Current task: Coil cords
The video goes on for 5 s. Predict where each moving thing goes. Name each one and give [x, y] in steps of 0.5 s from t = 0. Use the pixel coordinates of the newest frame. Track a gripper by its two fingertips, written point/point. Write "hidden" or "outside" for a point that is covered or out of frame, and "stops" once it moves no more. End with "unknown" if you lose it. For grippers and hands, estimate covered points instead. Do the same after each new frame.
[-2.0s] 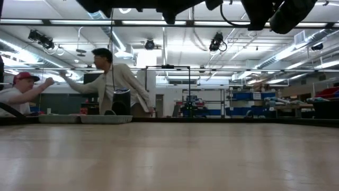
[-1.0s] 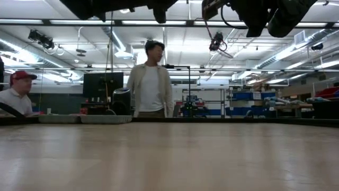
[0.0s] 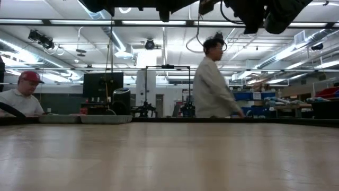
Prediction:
red and black cord: [197, 36] [200, 29] [203, 28] [200, 23] [196, 23] [185, 26] [163, 31] [161, 38] [165, 42] [164, 42] [193, 3]
robot's left gripper: outside outside outside outside outside outside outside [180, 1]/[180, 1] [181, 4]/[181, 4] [180, 1]/[180, 1] outside
robot's right gripper: outside outside outside outside outside outside outside [202, 0]/[202, 0] outside outside outside

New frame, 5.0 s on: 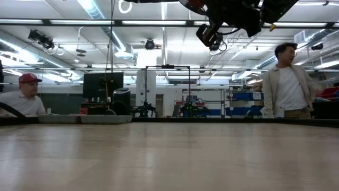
red and black cord: [193, 3] [202, 5] [211, 32] [221, 42] [230, 49] [237, 58] [227, 56] [217, 58] [217, 56] [226, 50] [213, 50]
black spool: [194, 3] [198, 2] [210, 6] [213, 7] [214, 7] [215, 4] [211, 1] [204, 1] stops
robot's left gripper: outside outside [208, 20]/[211, 16] [198, 15]/[202, 13] [196, 7]/[197, 3] outside outside outside outside outside outside
robot's right gripper: outside outside outside outside [219, 6]/[219, 6] [220, 11]/[220, 11] [215, 3]/[215, 3] [205, 6]/[205, 6] [204, 0]/[203, 1] outside [223, 21]/[223, 21]

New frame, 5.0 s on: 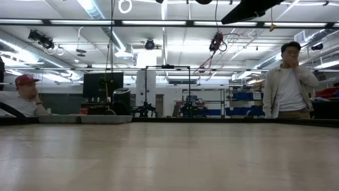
red and black cord: [213, 50] [210, 53] [206, 56] stops
black spool: [203, 1] [199, 3] [194, 6] stops
robot's left gripper: outside outside [187, 2]/[187, 2] stops
robot's right gripper: [223, 21]/[223, 21] [220, 26]/[222, 26] [209, 38]/[212, 37] [201, 38]/[205, 37] [205, 34]/[208, 31] [205, 34]/[208, 31] [203, 38]/[206, 34] [212, 37]/[214, 34] [217, 42]/[218, 38] [216, 37]/[216, 32] [216, 39]/[216, 36]

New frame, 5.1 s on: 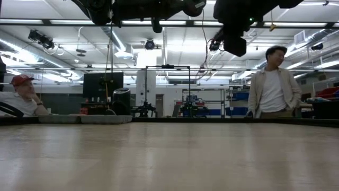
red and black cord: [206, 58] [215, 49] [224, 57] [227, 47] [230, 36] [228, 33] [203, 61] [203, 73] [211, 74] [208, 74] [203, 74]
robot's right gripper: [216, 39]/[216, 38] [233, 54]/[233, 54] [252, 85]/[252, 85] [291, 100]/[291, 100] outside outside outside [236, 62]/[238, 61] [215, 51]/[214, 45] [214, 41]/[217, 37] [208, 45]/[212, 43]

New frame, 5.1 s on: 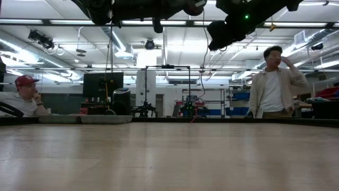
red and black cord: [202, 74] [217, 74] [214, 74] [211, 74] [199, 76] [186, 80] [181, 83] [187, 85] [190, 90] [207, 89] [206, 88]
black spool: [194, 4] [194, 4] [194, 3] [194, 2] [194, 3] [194, 14] [194, 28] [195, 41] [197, 41] [198, 40] [202, 28]
robot's left gripper: [188, 4]/[188, 4] [188, 3]/[188, 3] [188, 2]/[188, 2] [188, 0]/[188, 0] [188, 1]/[188, 1] [185, 11]/[185, 11] [188, 30]/[188, 30] [190, 39]/[190, 39] [191, 39]/[191, 39] [191, 41]/[191, 41] [198, 29]/[198, 29]
robot's right gripper: [209, 46]/[212, 45] [212, 56]/[215, 55] [210, 54]/[213, 54] [208, 54]/[211, 54] [203, 49]/[203, 49] [188, 53]/[188, 53] [178, 46]/[178, 46] [182, 50]/[182, 50] [183, 46]/[183, 46] [203, 56]/[202, 54] [216, 59]/[212, 55]

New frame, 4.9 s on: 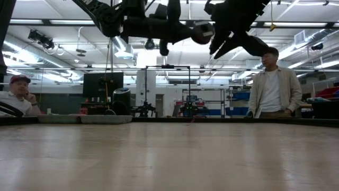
red and black cord: [204, 90] [214, 79] [217, 74] [220, 72] [221, 72] [206, 70] [186, 66] [156, 66] [172, 74] [189, 82] [191, 82]
black spool: [203, 33] [198, 10] hidden hidden hidden hidden hidden [192, 1] [191, 6] [191, 11] [199, 8]
robot's left gripper: [195, 34]/[195, 34] [196, 7]/[196, 7] outside outside outside outside outside outside outside [186, 9]/[186, 9] [193, 7]/[193, 7]
robot's right gripper: [213, 57]/[210, 54] [218, 39]/[214, 35] [217, 28]/[214, 23] [220, 33]/[216, 29] [219, 38]/[215, 34] [213, 36]/[213, 36] [201, 22]/[201, 22] [192, 8]/[192, 8] [218, 14]/[218, 13] [227, 1]/[227, 2] [229, 21]/[230, 22]

